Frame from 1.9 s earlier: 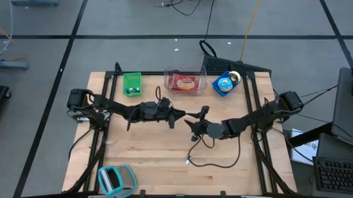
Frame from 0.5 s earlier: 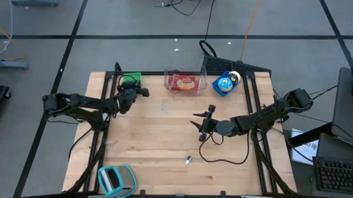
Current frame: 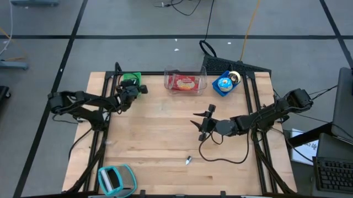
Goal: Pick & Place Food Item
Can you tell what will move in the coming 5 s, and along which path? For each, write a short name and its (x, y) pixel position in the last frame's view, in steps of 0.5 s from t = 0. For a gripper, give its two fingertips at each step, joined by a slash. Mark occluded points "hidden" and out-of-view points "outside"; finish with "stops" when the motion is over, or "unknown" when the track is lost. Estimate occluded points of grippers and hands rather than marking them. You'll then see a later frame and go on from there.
small dark bottle with white cap: (189, 160) (189, 160) (189, 160) (189, 160) (189, 160) (186, 157) (181, 140) (176, 119) stops
robot's left gripper: (135, 80)/(138, 80) (134, 80)/(138, 80) (150, 87)/(154, 89) (155, 96)/(157, 99) (155, 98)/(157, 101) (155, 98)/(157, 101) (157, 101)/(159, 104) (166, 110)/(167, 112) (176, 115)/(178, 118) (179, 117)/(181, 120) (179, 115)/(180, 116)
robot's right gripper: (191, 120)/(193, 114) (192, 120)/(194, 114) (190, 133)/(190, 127) (192, 159)/(189, 151) (190, 163)/(187, 155) (189, 160)/(187, 157) (181, 143)/(181, 140) (177, 119)/(178, 117) stops

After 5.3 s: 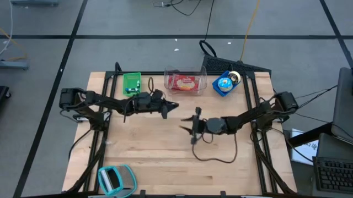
robot's left gripper: (178, 107)/(178, 108) (158, 91)/(160, 92) (139, 81)/(141, 82) (132, 83)/(134, 83) (130, 82)/(132, 82) (134, 82)/(139, 83) (123, 83)/(126, 86) (116, 99)/(117, 103) (131, 101)/(131, 105) (136, 109)/(135, 114) (138, 115)/(138, 121)
robot's right gripper: (179, 122)/(180, 117) (187, 121)/(188, 116) (189, 121)/(190, 116) (189, 121)/(190, 116) (189, 120)/(190, 115) (189, 120)/(190, 115) (194, 126)/(194, 120) (211, 120)/(212, 114) stops

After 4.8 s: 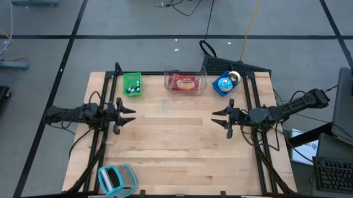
robot's right gripper: (211, 119)/(212, 114) (216, 122)/(216, 117) (222, 117)/(222, 112) (224, 107)/(225, 102) (221, 110)/(222, 105) (219, 116)/(219, 111) stops

